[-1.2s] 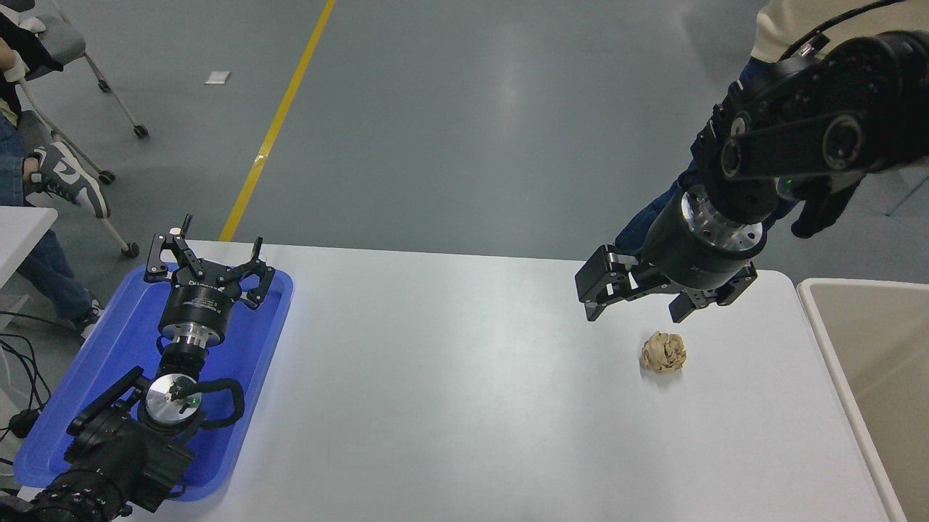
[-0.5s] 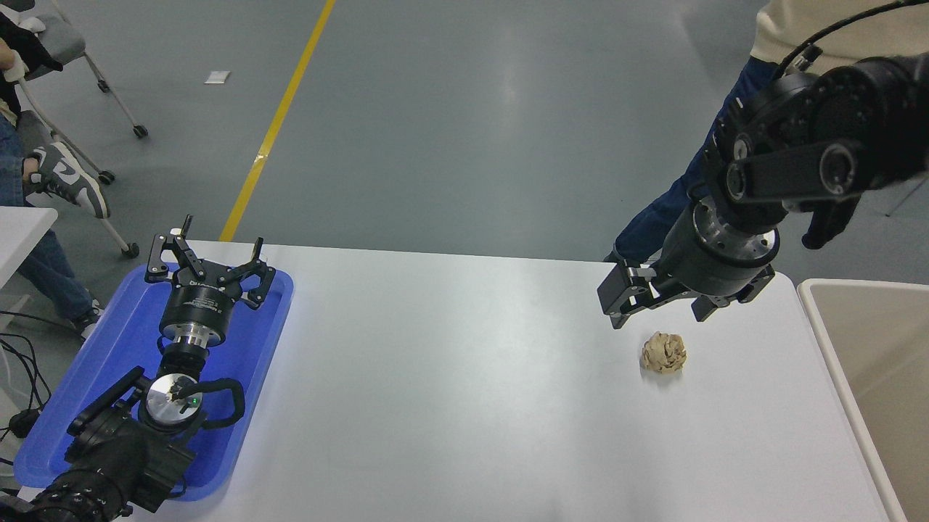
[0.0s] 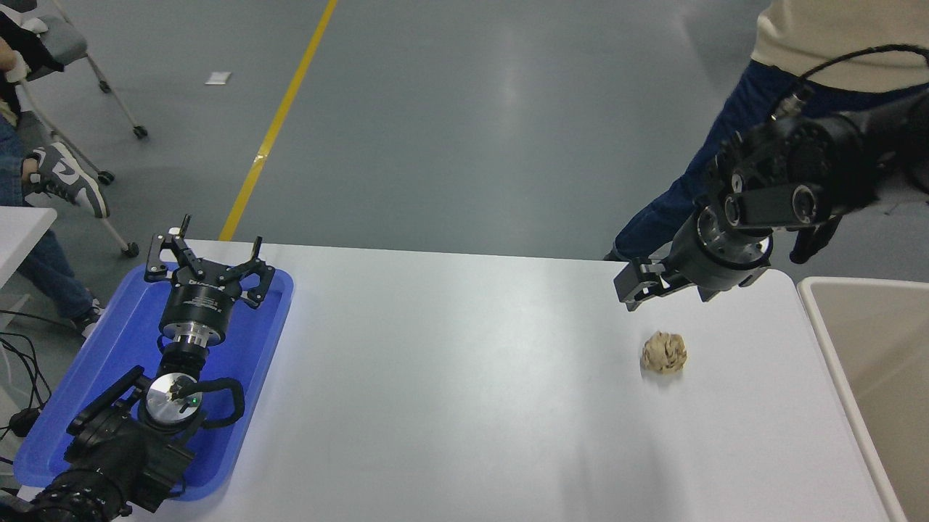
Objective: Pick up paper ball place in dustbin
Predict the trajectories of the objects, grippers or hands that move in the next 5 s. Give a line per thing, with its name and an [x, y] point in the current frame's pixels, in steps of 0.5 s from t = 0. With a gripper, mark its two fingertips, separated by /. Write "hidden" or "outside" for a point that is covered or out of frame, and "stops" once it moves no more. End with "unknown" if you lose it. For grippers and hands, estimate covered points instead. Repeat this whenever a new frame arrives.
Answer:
crumpled brown paper ball: [663, 352] [663, 352] [663, 352] [663, 352] [666, 351] [713, 318] [765, 273] [798, 222] [877, 207] hidden hidden
robot's right gripper: [636, 300]/[702, 291] [635, 299]/[692, 294] [632, 332]/[684, 324] [636, 350]/[686, 338] [662, 347]/[662, 347] [693, 321]/[693, 321] [754, 260]/[754, 260] [776, 203]/[776, 203] [905, 206]/[905, 206] outside outside

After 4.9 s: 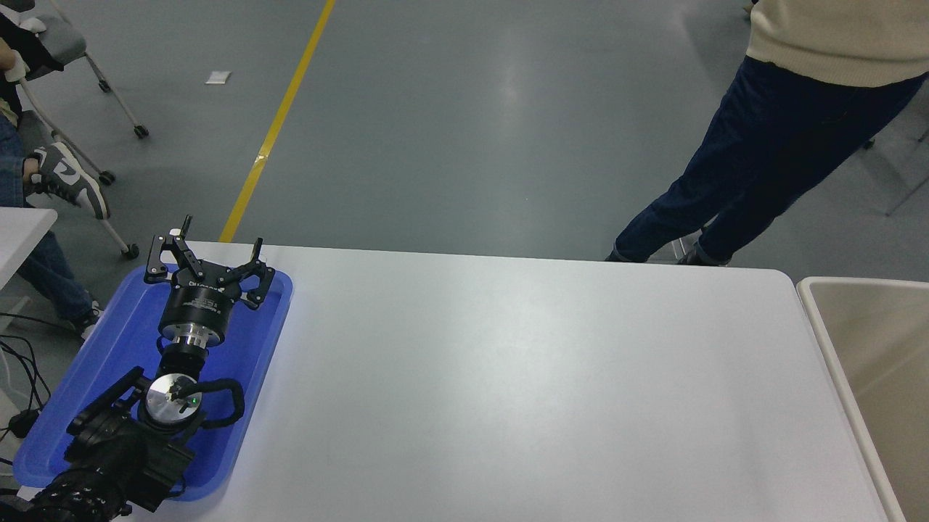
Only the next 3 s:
robot's right gripper: outside outside [888, 371]/outside [889, 342]/outside [873, 237]/[881, 290] [759, 168]/[714, 217] [687, 206]/[634, 243]

